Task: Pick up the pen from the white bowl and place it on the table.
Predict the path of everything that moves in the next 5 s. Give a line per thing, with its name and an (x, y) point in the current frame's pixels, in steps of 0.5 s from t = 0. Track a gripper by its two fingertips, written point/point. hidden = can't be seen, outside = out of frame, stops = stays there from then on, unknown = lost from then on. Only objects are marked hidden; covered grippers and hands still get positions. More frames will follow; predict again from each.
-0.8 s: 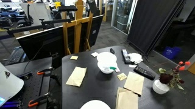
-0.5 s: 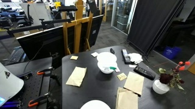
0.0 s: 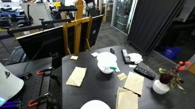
gripper: (95, 16)/(96, 16) (96, 28)/(99, 24) (98, 39)/(103, 33) (101, 48)/(106, 41) (102, 55)/(107, 48) (103, 58)/(108, 52) (104, 63)/(110, 57) (107, 65)/(111, 60) (108, 67)/(112, 62) (108, 68)/(111, 64) (110, 68)/(111, 67)

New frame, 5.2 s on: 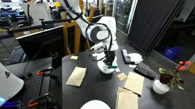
marker pen with green cap: (110, 67) (111, 61) (111, 50) (103, 40) (93, 40) (89, 49) (87, 57) (89, 61) (90, 63) stops
gripper: (110, 68)/(111, 67) (112, 63)/(112, 61) (112, 50)/(112, 49) (104, 40)/(103, 39) (94, 39)/(93, 39) (90, 50)/(89, 49) (88, 59)/(88, 58) (90, 61)/(89, 59) (93, 61)/(91, 57) (99, 51)/(95, 47) (101, 41)/(96, 38)

